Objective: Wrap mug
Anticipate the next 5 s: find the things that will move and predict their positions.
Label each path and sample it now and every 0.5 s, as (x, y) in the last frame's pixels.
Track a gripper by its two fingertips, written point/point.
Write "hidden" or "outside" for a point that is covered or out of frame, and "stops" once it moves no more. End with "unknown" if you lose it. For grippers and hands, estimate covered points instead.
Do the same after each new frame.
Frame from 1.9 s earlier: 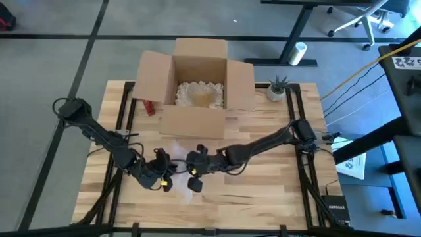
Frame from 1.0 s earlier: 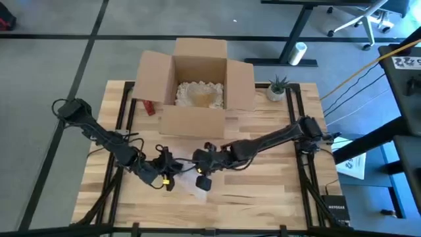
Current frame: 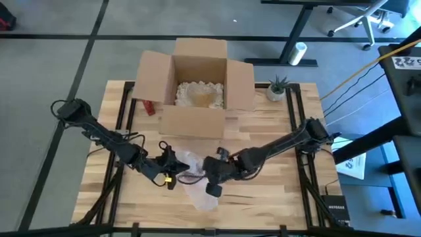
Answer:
left gripper: (190, 168)/(189, 166) (190, 168)/(189, 166) (190, 168)/(189, 166) (191, 168)/(190, 166) (193, 170)/(192, 168) (189, 174)/(188, 172) (180, 181)/(179, 179) (185, 177)/(184, 175) (188, 170)/(188, 168) (190, 173)/(189, 171) (190, 178)/(189, 176)
right gripper: (202, 177)/(202, 174) (209, 182)/(209, 179) (216, 187)/(216, 184) (218, 190)/(217, 186) (200, 180)/(200, 177) (189, 174)/(189, 171) (186, 173)/(186, 169) stops

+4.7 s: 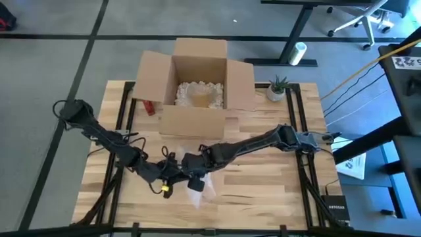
left gripper: (190, 176)/(189, 174) (189, 179)/(189, 177) (188, 182)/(188, 180) (189, 179)/(189, 176) (190, 173)/(190, 171) (190, 175)/(190, 172) (189, 181)/(189, 178) (188, 187)/(188, 184) (187, 184)/(186, 182) (183, 179)/(182, 177) (181, 177)/(180, 174)

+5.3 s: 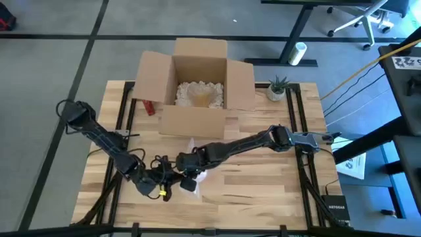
left gripper: (186, 178)/(185, 175) (187, 174)/(186, 171) (188, 171)/(187, 168) (186, 169)/(186, 166) (183, 168)/(182, 166) (177, 176)/(176, 174) (183, 182)/(183, 180) (186, 176)/(185, 174) (186, 175)/(185, 173) (186, 173)/(186, 171) (188, 170)/(187, 168)
right gripper: (186, 172)/(186, 168) (186, 171)/(186, 167) (188, 172)/(188, 168) (189, 173)/(189, 169) (189, 173)/(189, 169) (188, 172)/(188, 168) (186, 171)/(186, 167) (187, 172)/(187, 168) (192, 169)/(192, 164) (198, 163)/(198, 158) (201, 158)/(201, 154)

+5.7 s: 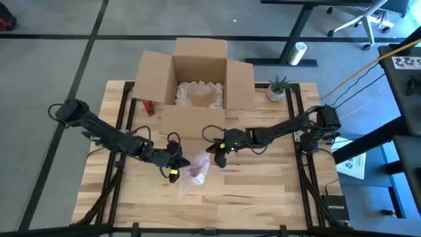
left gripper: (191, 165)/(190, 163) (191, 165)/(191, 162) (192, 165)/(191, 162) (186, 169)/(185, 167) (178, 175)/(177, 173) (176, 177)/(175, 175) (177, 177)/(176, 175) (182, 174)/(181, 172) (186, 173)/(185, 171) stops
right gripper: (206, 151)/(206, 149) (194, 160)/(194, 156) (183, 169)/(181, 163) (180, 172)/(179, 165) (180, 173)/(180, 165) (181, 173)/(181, 164) (182, 172)/(182, 164) (186, 175)/(186, 167) (184, 175)/(184, 167) stops

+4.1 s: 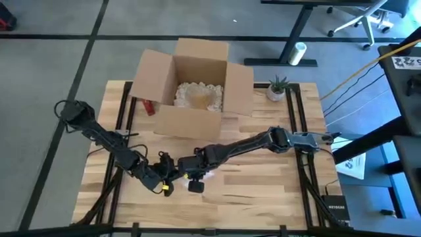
pink mug: (197, 170) (197, 170) (198, 170) (199, 170) (199, 171) (199, 172) (199, 172) (198, 172) (200, 173) (204, 176) (207, 177)
bubble wrap sheet: (197, 171) (198, 170) (198, 170) (199, 170) (198, 171) (198, 173) (197, 174) (197, 173) (199, 174) (203, 177) (205, 179)
left gripper: (186, 173)/(185, 171) (187, 172)/(186, 170) (188, 171)/(187, 169) (189, 170)/(188, 169) (191, 176)/(190, 173) (185, 179)/(184, 177) (176, 180)/(176, 178) (172, 182)/(171, 180) (168, 182)/(168, 180) (166, 172)/(165, 170) (164, 162)/(164, 160)
right gripper: (183, 174)/(183, 167) (182, 174)/(182, 166) (182, 173)/(182, 165) (185, 172)/(185, 165) (186, 174)/(186, 166) (187, 175)/(187, 167) (188, 176)/(188, 167) (188, 175)/(189, 168) (191, 175)/(191, 169) (197, 177)/(197, 171) (201, 177)/(202, 171)

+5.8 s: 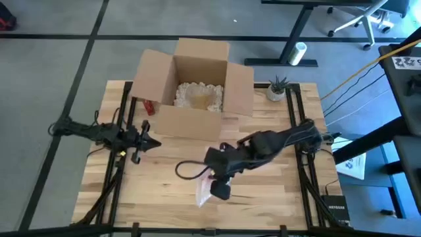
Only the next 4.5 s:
pink mug: (212, 179) (203, 137) (192, 95) (191, 96) (189, 98) (183, 101) (186, 102) (189, 104) stops
bubble wrap sheet: (208, 184) (200, 141) (190, 99) (189, 96) (186, 98) (180, 99) (184, 101) (187, 102) stops
open cardboard box: (193, 90) (193, 90) (193, 90) (193, 90) (190, 91) (180, 92) stops
right gripper: (209, 177)/(209, 171) (200, 135)/(200, 129) (191, 92)/(190, 86) (193, 94)/(193, 89) (191, 96)/(190, 90) (184, 95)/(182, 88) (184, 93)/(183, 88) (184, 92)/(183, 88) (205, 89)/(205, 86) (237, 121)/(237, 119)

